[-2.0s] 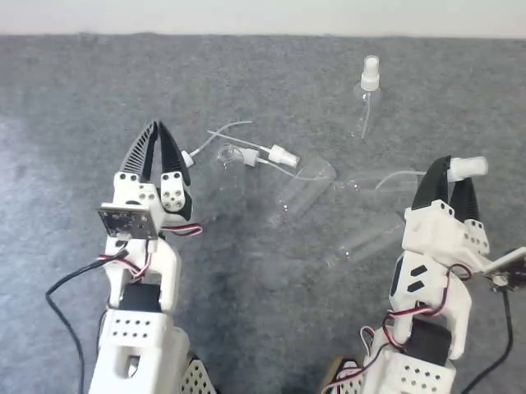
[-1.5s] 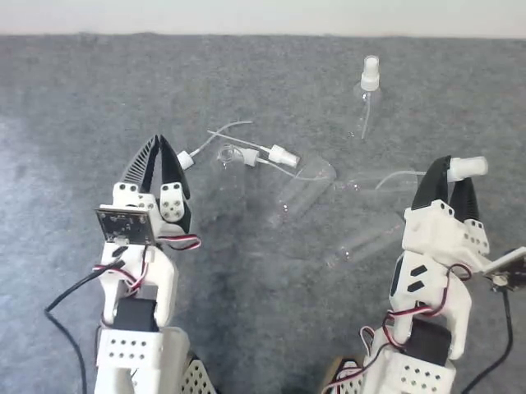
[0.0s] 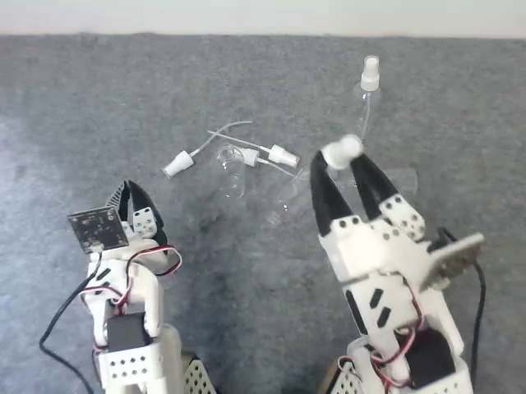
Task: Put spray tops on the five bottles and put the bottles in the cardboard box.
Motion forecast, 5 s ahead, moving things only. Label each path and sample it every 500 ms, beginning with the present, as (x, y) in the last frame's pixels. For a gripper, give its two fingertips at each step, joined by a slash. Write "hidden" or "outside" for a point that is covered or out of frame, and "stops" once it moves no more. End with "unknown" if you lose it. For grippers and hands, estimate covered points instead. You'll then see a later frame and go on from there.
white spray top with tube: (338, 162) (302, 135) (265, 108) (247, 102) (241, 110) (236, 124) (232, 142) (227, 149) (227, 151) stops
right gripper: (319, 152)/(355, 153) (285, 124)/(319, 123) (251, 96)/(283, 93) (234, 91)/(264, 86) (227, 100)/(256, 94) (224, 116)/(249, 109) (219, 135)/(241, 127) (212, 144)/(235, 134) (210, 153)/(240, 142) (208, 162)/(244, 149) (208, 168)/(245, 153)

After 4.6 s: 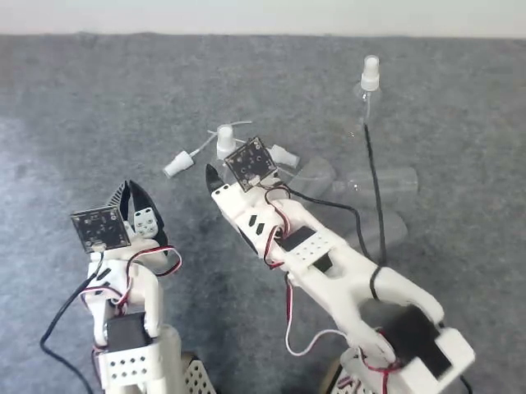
white spray top with tube: (227, 154) (227, 154) (227, 154) (222, 155) (221, 153) (247, 148) (322, 138) (393, 124) (416, 111) (438, 97) (440, 93)
clear plastic bottle: (231, 172) (231, 172) (231, 172) (227, 174) (226, 173) (249, 170) (320, 162) (386, 148) (407, 133) (427, 118) (429, 116)
right gripper: (208, 164)/(245, 151) (207, 169)/(245, 154) (206, 169)/(244, 154) (204, 169)/(238, 156) (205, 168)/(236, 157) (228, 163)/(261, 155) (299, 152)/(335, 150) (367, 134)/(402, 138) (391, 117)/(422, 123) (414, 100)/(441, 108) (418, 94)/(443, 103)

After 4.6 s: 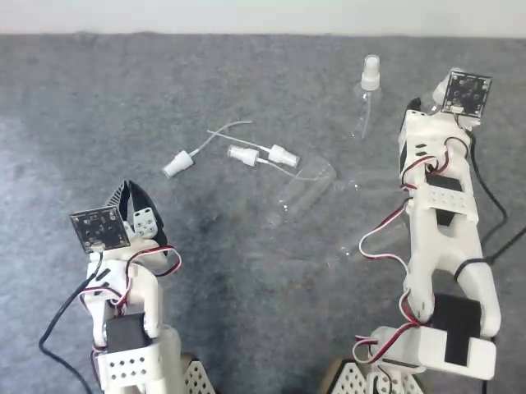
white spray top with tube: (440, 96) (440, 93) (438, 83) (435, 77) (435, 74) (433, 76) (432, 80) hidden hidden hidden (431, 85)
clear plastic bottle: (428, 117) (429, 115) (426, 106) (423, 100) (422, 98) (422, 101) (422, 105) hidden hidden hidden (423, 111)
right gripper: (417, 98)/(442, 107) (418, 93)/(444, 103) (416, 84)/(441, 94) (413, 81)/(438, 90) (413, 78)/(437, 89) (411, 81)/(437, 92) (410, 85)/(437, 95) (407, 97)/(441, 105) (405, 104)/(442, 111) (404, 113)/(442, 120) (406, 127)/(445, 133)

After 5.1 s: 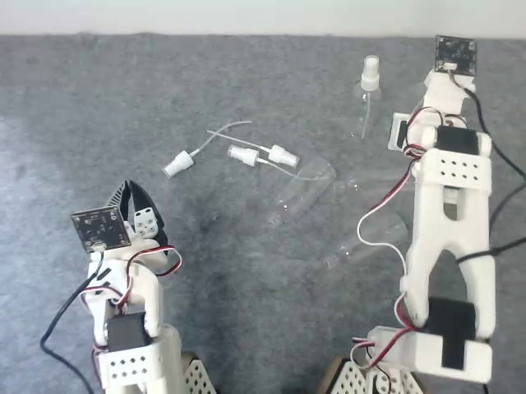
white spray top with tube: (260, 161) (260, 161) (260, 161) (260, 161) hidden hidden hidden hidden hidden hidden (262, 202)
clear plastic bottle: (303, 191) (303, 191) (303, 191) (303, 191) (303, 191) (303, 191) (303, 191) (303, 191) (304, 196) (306, 208) (308, 219)
right gripper: (406, 130)/(445, 135) (353, 146)/(391, 144) (301, 163)/(336, 152) (255, 176)/(287, 158) (239, 174)/(267, 153) (234, 170)/(259, 150) (233, 169)/(257, 149) (235, 167)/(259, 153) (239, 173)/(263, 164) (245, 190)/(264, 181) (250, 204)/(266, 196)

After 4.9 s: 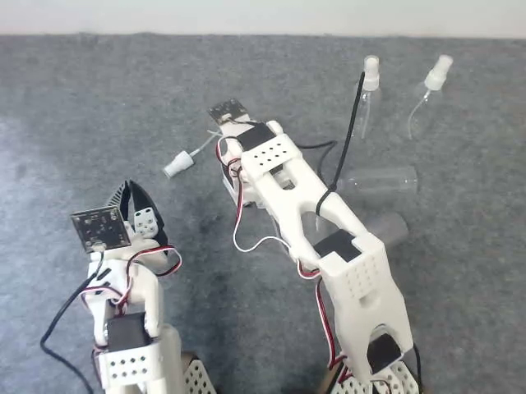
white spray top with tube: (262, 202) (263, 203) (264, 205) (265, 206) (272, 204) (303, 205) (355, 196) (401, 174) (429, 170) (440, 172) (444, 172)
left gripper: (126, 181)/(130, 181) (126, 181)/(130, 181) (126, 181)/(130, 181) (127, 181)/(131, 181) (127, 182)/(131, 182) (127, 182)/(131, 182) (137, 180)/(148, 182) (160, 173)/(188, 181) (220, 181)/(260, 188) (270, 197)/(309, 200) (288, 205)/(324, 206)
right gripper: (250, 204)/(265, 195) (250, 204)/(267, 196) (251, 205)/(268, 197) (251, 206)/(269, 198) (259, 196)/(279, 190) (291, 194)/(314, 193) (347, 181)/(370, 189) (399, 152)/(419, 171) (432, 149)/(445, 167) (445, 150)/(457, 168) (449, 151)/(461, 169)

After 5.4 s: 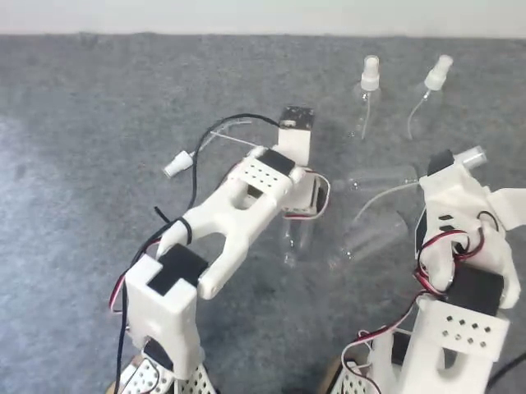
clear plastic bottle: (299, 222) (281, 218) (262, 214) (247, 211) (247, 211) (239, 215) (236, 217) (239, 216) stops
left gripper: (288, 195)/(321, 198) (261, 182)/(289, 183) (234, 168)/(258, 168) (215, 157)/(239, 157) (223, 161)/(249, 169) (213, 171)/(230, 182) (196, 180)/(207, 190) (181, 188)/(190, 197) (181, 193)/(187, 206) (206, 194)/(206, 220) (225, 195)/(221, 231)

